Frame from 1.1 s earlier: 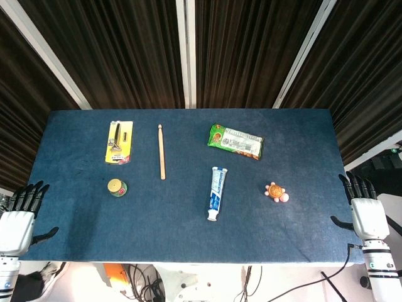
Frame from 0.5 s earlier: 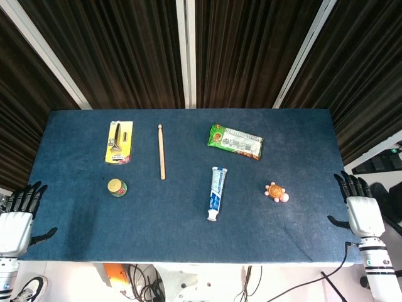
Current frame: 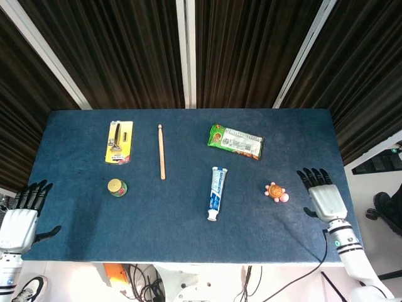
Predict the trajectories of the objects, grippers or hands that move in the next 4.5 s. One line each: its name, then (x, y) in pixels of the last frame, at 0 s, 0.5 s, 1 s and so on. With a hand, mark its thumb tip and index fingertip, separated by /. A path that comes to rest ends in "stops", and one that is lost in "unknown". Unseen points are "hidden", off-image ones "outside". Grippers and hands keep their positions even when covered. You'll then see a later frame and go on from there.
right robot hand: (304, 208)/(298, 171) (282, 200)/(272, 171) (278, 199)/(271, 181) (277, 197)/(270, 183) (274, 194)/(269, 182) (279, 197)/(272, 178) (280, 200)/(272, 173) (275, 195)/(272, 186) (275, 193)/(273, 184) (295, 197)/(297, 170)

